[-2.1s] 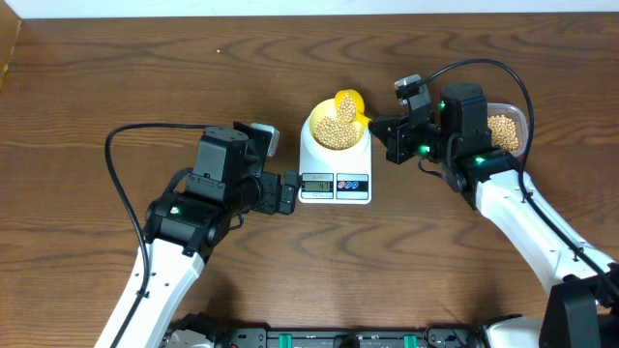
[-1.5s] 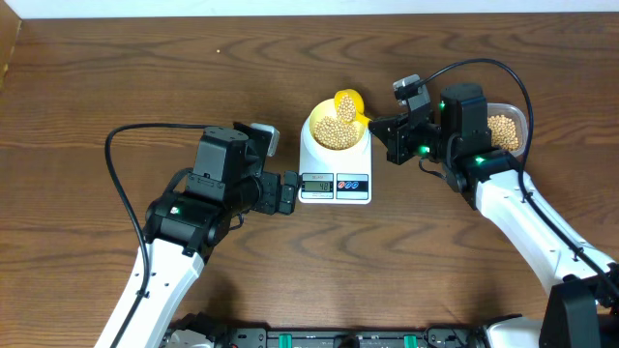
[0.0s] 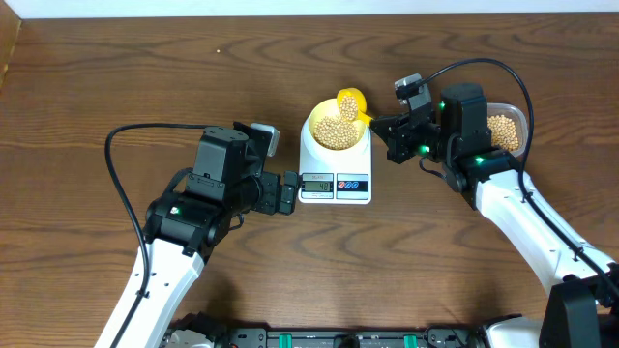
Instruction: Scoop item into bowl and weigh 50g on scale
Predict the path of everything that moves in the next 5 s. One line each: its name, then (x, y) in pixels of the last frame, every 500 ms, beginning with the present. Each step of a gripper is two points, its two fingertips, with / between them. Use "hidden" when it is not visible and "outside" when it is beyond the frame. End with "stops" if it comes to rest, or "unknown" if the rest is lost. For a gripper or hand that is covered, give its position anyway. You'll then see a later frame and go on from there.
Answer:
yellow plastic scoop: (354, 106) (353, 106) (353, 106) (350, 109) (352, 105) (378, 91) (427, 80) (471, 99) (486, 123) (495, 124) (504, 129)
robot's right gripper: (372, 123)/(372, 123) (372, 123)/(372, 123) (372, 123)/(372, 123) (369, 126)/(369, 126) (368, 123)/(368, 123) (396, 105)/(396, 105) (446, 96)/(446, 96) (487, 114)/(487, 114) (500, 136)/(500, 136) (510, 131)/(510, 131) (517, 148)/(517, 148)

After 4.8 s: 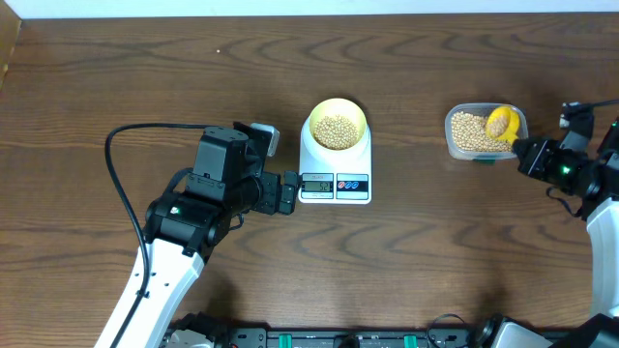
yellow plastic scoop: (505, 127) (503, 132) (500, 128) (500, 121) (502, 113) (499, 100) (491, 81) (488, 52) (489, 17) (439, 17) (382, 57)
robot's right gripper: (516, 145)/(516, 145) (506, 147)/(506, 147) (499, 143)/(499, 143) (497, 139)/(497, 139) (508, 120)/(508, 120) (501, 119)/(501, 119) (502, 117)/(502, 117) (488, 80)/(488, 80) (490, 48)/(490, 48) (447, 41)/(447, 41) (390, 88)/(390, 88)

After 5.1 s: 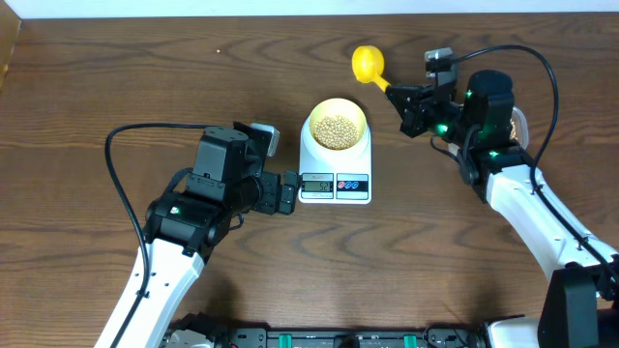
yellow plastic scoop: (370, 68) (355, 73) (356, 73) (354, 77) (358, 83) (358, 85) (355, 86) (354, 87) (352, 89) (347, 97) (342, 107)
robot's right gripper: (387, 90)/(387, 90) (372, 95)/(372, 95) (371, 101)/(371, 101) (371, 103)/(371, 103) (372, 95)/(372, 95) (373, 98)/(373, 98) (370, 102)/(370, 102) (364, 102)/(364, 102) (367, 102)/(367, 102) (364, 106)/(364, 106) (360, 114)/(360, 114)

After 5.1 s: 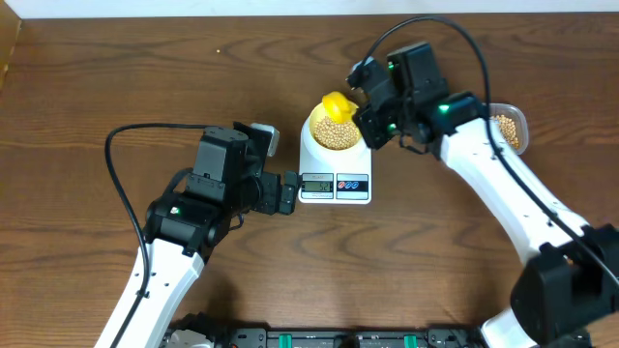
yellow plastic scoop: (340, 109) (342, 114) (343, 118) (343, 117) (341, 118) (338, 120) (337, 120) (335, 121) (335, 122) (337, 122) (341, 118)
robot's right gripper: (355, 119)/(355, 119) (352, 125)/(352, 125) (357, 126)/(357, 126) (357, 123)/(357, 123) (354, 127)/(354, 127) (350, 132)/(350, 132) (350, 132)/(350, 132) (349, 132)/(349, 132) (345, 135)/(345, 135) (353, 129)/(353, 129) (359, 124)/(359, 124)

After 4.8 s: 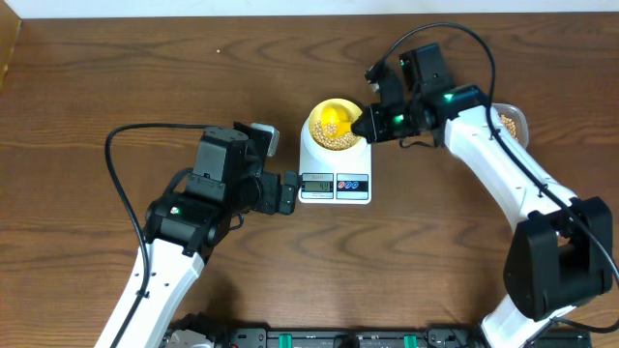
yellow plastic scoop: (338, 122) (347, 113) (365, 104) (449, 102) (504, 117) (506, 115) (495, 109) (485, 103) (432, 92) (435, 87) (437, 82)
robot's right gripper: (355, 127)/(355, 127) (367, 119)/(367, 119) (388, 110)/(388, 110) (466, 113)/(466, 113) (517, 127)/(517, 127) (525, 131)/(525, 131) (521, 127)/(521, 127) (484, 114)/(484, 114) (447, 103)/(447, 103) (449, 93)/(449, 93) (453, 96)/(453, 96)

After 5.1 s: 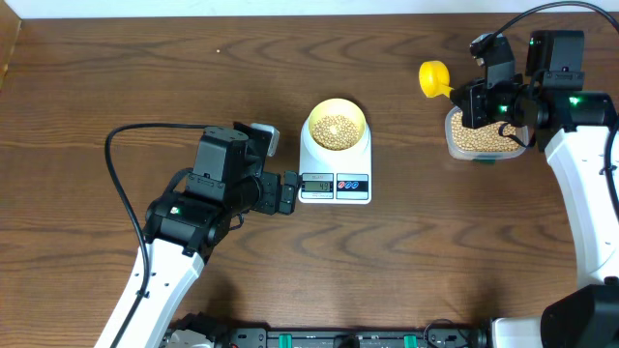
yellow plastic scoop: (437, 81) (462, 80) (501, 112) (499, 124) (492, 131) (485, 131) (482, 132) (480, 132) (477, 132) (476, 131) (482, 123)
robot's right gripper: (453, 95)/(453, 95) (478, 95)/(478, 95) (507, 124)/(507, 124) (501, 134)/(501, 134) (494, 142)/(494, 142) (484, 139)/(484, 139) (489, 138)/(489, 138) (491, 136)/(491, 136) (498, 139)/(498, 139) (479, 140)/(479, 140) (490, 132)/(490, 132)

